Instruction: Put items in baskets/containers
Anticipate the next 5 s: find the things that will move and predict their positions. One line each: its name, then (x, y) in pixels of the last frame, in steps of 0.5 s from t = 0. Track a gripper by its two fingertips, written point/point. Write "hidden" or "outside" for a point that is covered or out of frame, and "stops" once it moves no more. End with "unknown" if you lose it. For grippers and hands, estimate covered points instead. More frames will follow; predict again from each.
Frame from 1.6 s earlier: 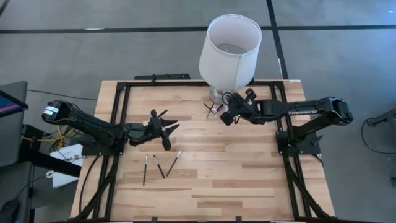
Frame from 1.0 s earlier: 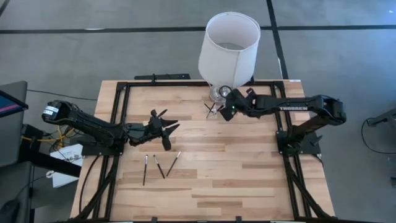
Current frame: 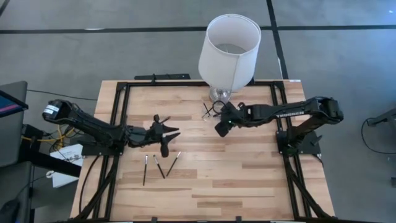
black makeup brush with silver tip: (173, 164) (173, 164) (173, 164) (173, 164) (173, 164) (173, 164) hidden (174, 154) (182, 144) (190, 146) (191, 147)
robot's left gripper: (179, 129)/(180, 133) (177, 141)/(178, 146) (178, 153)/(179, 157) (177, 150)/(179, 155) (175, 155)/(178, 160) (175, 155)/(179, 160) (178, 153)/(178, 154) (182, 150)/(182, 150) (189, 139)/(189, 139) (197, 142)/(197, 142) (197, 146)/(197, 146)
robot's right gripper: (221, 119)/(223, 117) (213, 122)/(217, 117) (202, 128)/(205, 121) (198, 114)/(201, 107) (196, 117)/(197, 111) (196, 125)/(197, 120) (195, 140)/(195, 134) (194, 160)/(194, 150) (208, 148)/(207, 139) (202, 145)/(202, 136) (195, 148)/(194, 141)

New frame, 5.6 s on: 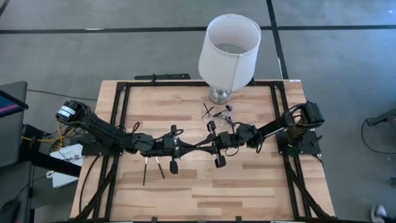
black makeup brush with silver tip: (191, 147) (191, 147) (195, 140) (209, 119) (209, 110) stops
black makeup brush with silver tip: (145, 170) (145, 170) (145, 170) (145, 170) (145, 170) (145, 170) (145, 170) hidden (145, 170) (147, 167) (152, 153)
robot's left gripper: (196, 147)/(196, 147) (196, 147)/(196, 148) (195, 141)/(195, 143) (194, 132)/(195, 136) (194, 132)/(195, 136) (181, 137)/(183, 140) (171, 162)/(173, 164) (147, 172)/(150, 174) (144, 163)/(146, 165) (148, 158)/(149, 159) (155, 145)/(156, 146)
robot's right gripper: (195, 147)/(195, 145) (195, 146)/(195, 146) (196, 140)/(196, 140) (216, 104)/(216, 104) (207, 104)/(208, 103) (197, 108)/(201, 103) (190, 128)/(193, 120) (190, 130)/(193, 121) (191, 130)/(193, 121) (191, 127)/(194, 119) (192, 126)/(195, 119)

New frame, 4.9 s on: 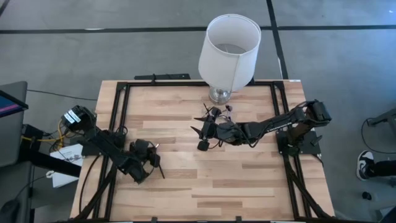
black makeup brush with silver tip: (152, 155) (155, 144) (154, 142) (154, 142) (155, 143) (164, 145) (175, 146) (179, 146) (183, 140) (183, 140) (193, 130)
robot's left gripper: (155, 148)/(155, 148) (158, 138)/(159, 139) (157, 136)/(160, 137) (158, 135)/(160, 137) (160, 136)/(160, 137) (173, 140)/(173, 140) (186, 146)/(187, 147) (188, 142)/(188, 143) (190, 138)/(190, 138) stops
robot's right gripper: (191, 126)/(194, 118) (190, 133)/(192, 126) (190, 133)/(192, 127) (190, 133)/(192, 127) (190, 136)/(191, 129) (206, 140)/(207, 133) (196, 143)/(196, 136) (191, 141)/(191, 135) (191, 138)/(191, 134) stops

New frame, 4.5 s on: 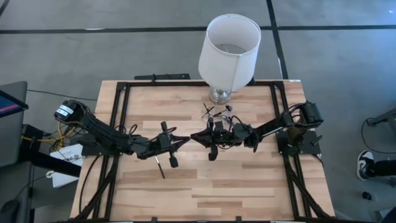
black makeup brush with silver tip: (183, 140) (193, 130) (204, 123) (215, 121) (225, 120) stops
robot's left gripper: (190, 138)/(190, 138) (190, 136)/(191, 139) (188, 132)/(189, 136) (188, 132)/(189, 136) (188, 132)/(189, 136) (188, 148)/(189, 151) (176, 168)/(177, 170) (160, 167)/(162, 169) (160, 165)/(162, 166) (157, 164)/(160, 165) (155, 160)/(157, 160)
robot's right gripper: (191, 136)/(191, 136) (190, 135)/(190, 135) (215, 112)/(215, 112) (225, 106)/(225, 106) (220, 109)/(222, 107) (214, 120)/(216, 117) (211, 127)/(213, 123) stops

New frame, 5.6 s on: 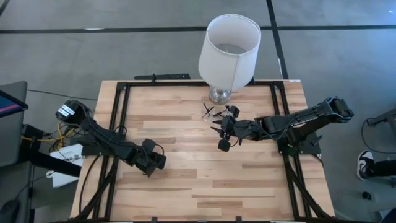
black makeup brush with silver tip: (154, 166) (156, 161) (164, 152) (172, 149) (176, 148) (177, 149) (184, 146) (213, 123) (230, 114) stops
robot's left gripper: (158, 156)/(158, 156) (163, 148)/(163, 148) (169, 145)/(170, 145) (178, 143)/(179, 144) (180, 146)/(180, 146) stops
robot's right gripper: (211, 127)/(213, 123) (206, 135)/(207, 130) (187, 160)/(186, 152) (178, 162)/(176, 152) (174, 155)/(172, 148) (173, 153)/(173, 152) (176, 154)/(176, 153) (210, 120)/(210, 119) (232, 107)/(233, 107) (234, 110)/(235, 110) (234, 113)/(235, 112)

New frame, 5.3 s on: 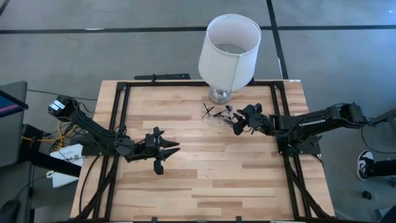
robot's left gripper: (180, 144)/(180, 148) (151, 111)/(152, 114) (148, 125)/(148, 125) (152, 130)/(152, 131) (152, 132)/(152, 132) (153, 131)/(153, 132) (156, 133)/(156, 134) stops
robot's right gripper: (233, 114)/(236, 111) (239, 110)/(241, 104) (253, 121)/(253, 121) (254, 130)/(254, 130) (251, 135)/(251, 135) (248, 138)/(248, 138) stops

